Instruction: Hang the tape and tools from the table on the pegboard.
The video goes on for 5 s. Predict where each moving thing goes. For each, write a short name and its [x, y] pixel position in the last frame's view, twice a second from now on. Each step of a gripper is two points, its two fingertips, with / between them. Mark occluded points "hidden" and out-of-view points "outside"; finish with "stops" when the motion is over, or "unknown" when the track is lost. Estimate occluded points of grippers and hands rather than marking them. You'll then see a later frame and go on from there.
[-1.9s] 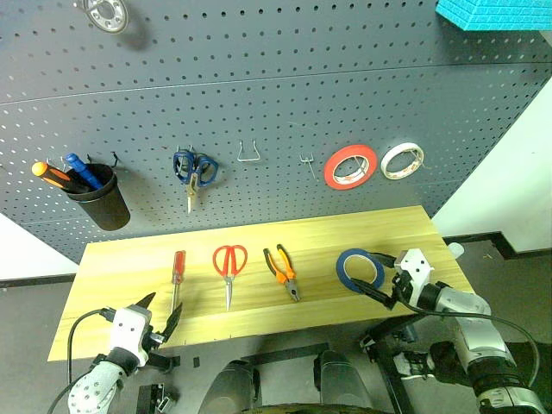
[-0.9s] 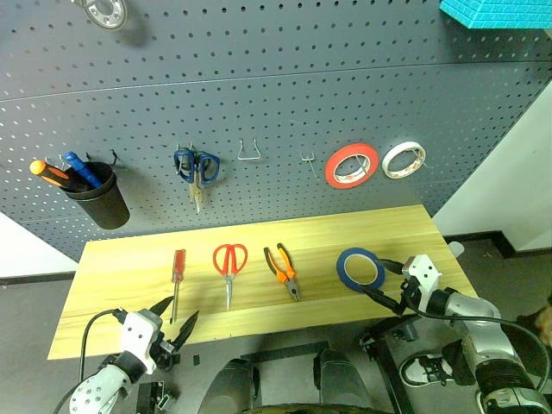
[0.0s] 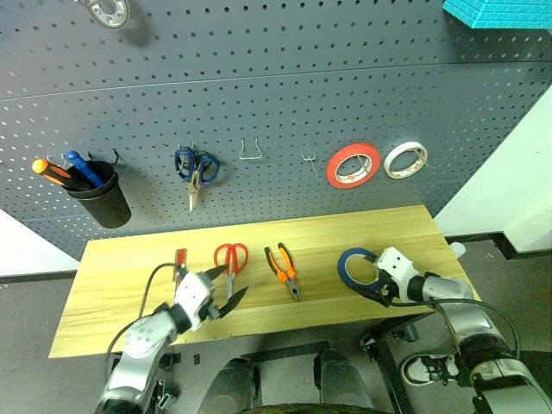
blue tape roll: [360, 271] [360, 271] [360, 271] [347, 243] [328, 206] [314, 186] [308, 180] [302, 177] [299, 175] [294, 172] [290, 169]
orange and black pliers: [282, 272] [282, 272] [282, 272] [282, 272] [282, 272] [282, 272] [281, 272] [278, 271] [276, 270] [273, 268] [270, 266]
red-handled scissors: [229, 271] [229, 271] [229, 271] [229, 271] [229, 271] [229, 271] [229, 271] [225, 272] [223, 272] [219, 271] [216, 270]
red-handled screwdriver: [177, 281] [177, 281] [177, 281] [177, 281] [177, 281] [177, 281] [176, 282] [171, 284] [169, 285] [165, 285] [161, 285]
left gripper: [229, 265]/[248, 286] [261, 258]/[278, 280] [257, 261]/[274, 285] [239, 258]/[257, 279] [228, 248]/[248, 269] [231, 228]/[253, 250] [207, 238]/[229, 259] [173, 259]/[195, 279] [188, 269]/[207, 291] [190, 279]/[207, 303] [192, 289]/[208, 315]
right gripper: [350, 286]/[363, 257] [345, 296]/[357, 269] [349, 292]/[359, 276] [343, 266]/[346, 255] [328, 232]/[327, 223] [317, 223]/[314, 210] [309, 268]/[307, 239] [278, 283]/[288, 257] [265, 280]/[265, 255] [264, 277]/[264, 254] [263, 274]/[262, 254]

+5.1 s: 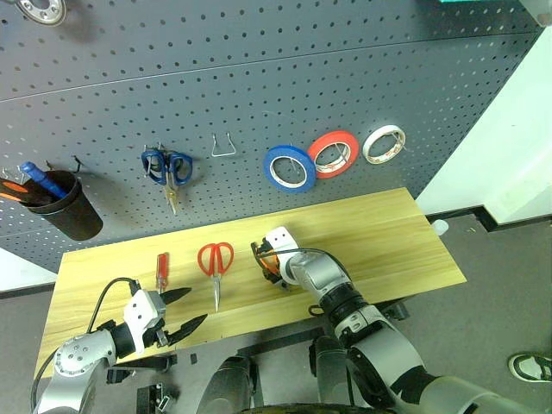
orange and black pliers: [271, 265] [265, 263] [242, 226] [223, 172] [203, 117] [199, 94] [207, 105] [204, 96] [194, 89] [196, 101] [204, 105]
left gripper: [191, 288]/[208, 314] [192, 285]/[209, 310] [137, 264]/[163, 281] [156, 242]/[182, 259] [175, 220]/[201, 237] [187, 210]/[213, 227] [185, 212]/[211, 228] [165, 208]/[192, 223] [157, 216]/[185, 231] [144, 218]/[175, 232] [136, 232]/[168, 247]
right gripper: [264, 274]/[263, 254] [265, 274]/[267, 264] [247, 239]/[254, 223] [222, 188]/[236, 173] [198, 137]/[218, 122] [192, 116]/[215, 102] [200, 126]/[222, 110] [197, 119]/[220, 103] [185, 112]/[211, 96] [188, 123]/[213, 109] [196, 127]/[219, 113]

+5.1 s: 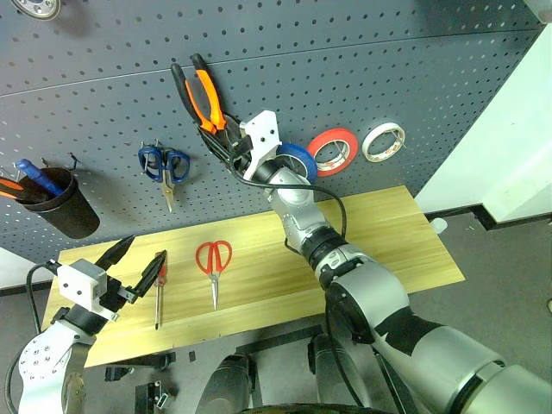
blue tape roll: [291, 166] [291, 166] [297, 166] [295, 166] [295, 166] [295, 166] [295, 166] [298, 166] [301, 166] [304, 166] [311, 166]
orange and black pliers: [205, 105] [202, 92] [199, 100] [204, 95] [207, 106] [211, 116] [215, 125] [226, 127] [232, 126] [234, 125] [241, 122]
red-handled scissors: [214, 268] [214, 268] [218, 267] [217, 267] [217, 267] [217, 267] [217, 267] [220, 267] [223, 266] stops
red-handled screwdriver: [160, 285] [160, 285] [165, 281] [163, 282] [163, 282] [163, 282] [163, 282] [166, 280] [169, 279] [170, 278] [172, 274]
left gripper: [135, 235]/[166, 250] [137, 246]/[167, 260] [138, 248]/[167, 264] [140, 247]/[169, 263] [139, 239]/[169, 256] [138, 231]/[169, 247] [136, 223]/[168, 239] [137, 243]/[169, 257] [148, 264]/[178, 274] [192, 270]/[221, 272] [204, 271]/[233, 270]
right gripper: [198, 128]/[221, 113] [193, 115]/[217, 101] [191, 122]/[216, 107] [196, 117]/[220, 103] [196, 123]/[222, 107] [195, 127]/[224, 110] [195, 132]/[226, 112] [220, 143]/[259, 106] [263, 178]/[297, 131] [324, 279]/[328, 235] [331, 286]/[329, 242]

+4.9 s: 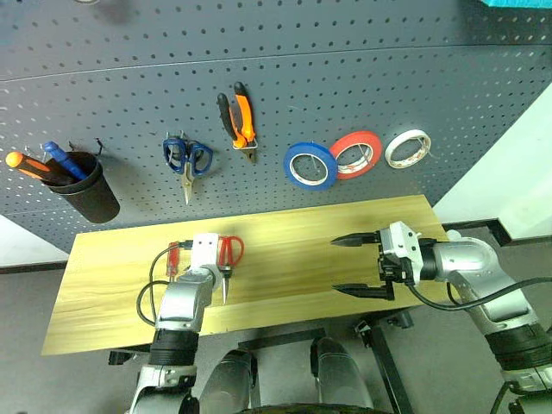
red-handled scissors: [225, 263] [227, 263] [227, 263] [223, 250] [173, 223] [171, 206] [168, 189] [171, 183] [186, 178] [186, 176] [181, 175]
red-handled screwdriver: [172, 274] [173, 273] [174, 273] [172, 275] [174, 273] [174, 274] [173, 275] [172, 276] [172, 277] [173, 277] [163, 263]
left gripper: [202, 271]/[230, 270] [214, 273]/[242, 273] [223, 275]/[230, 275] [220, 261]/[227, 261] [173, 242]/[180, 242] [171, 225]/[177, 227] [169, 209]/[174, 211] [159, 208]/[176, 214] [147, 254]/[173, 260] [145, 277]/[173, 279] [147, 251]/[171, 250]
right gripper: [332, 286]/[330, 242] [324, 284]/[323, 240] [323, 283]/[323, 240] [324, 283]/[324, 240] [304, 271]/[309, 225] [299, 264]/[304, 216] [294, 258]/[299, 207] [292, 255]/[296, 203] [295, 261]/[298, 207] stops

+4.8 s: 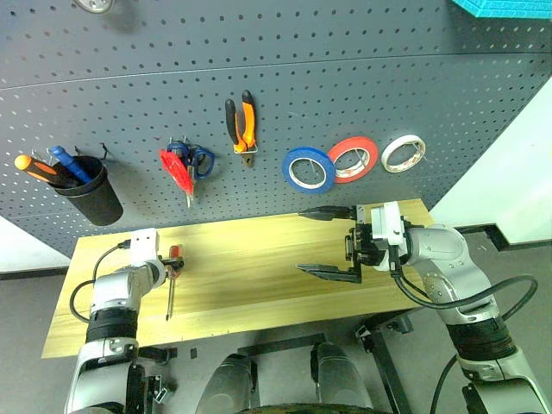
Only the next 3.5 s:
red-handled screwdriver: [172, 277] [149, 242] [126, 207] [85, 157] [23, 96] [56, 130] [93, 168] [99, 169]
left gripper: [155, 263]/[181, 262] [136, 233]/[156, 233] [116, 203]/[130, 204] [76, 150]/[83, 151] [7, 79]/[18, 81] [15, 102]/[49, 110] [31, 123]/[80, 137] [97, 225]/[133, 241]
right gripper: [296, 266]/[298, 214] [293, 260]/[295, 207] [290, 255]/[293, 199] [287, 243]/[290, 186] [285, 219]/[290, 164] [285, 217]/[290, 164] [293, 222]/[299, 172] [330, 252]/[342, 216]

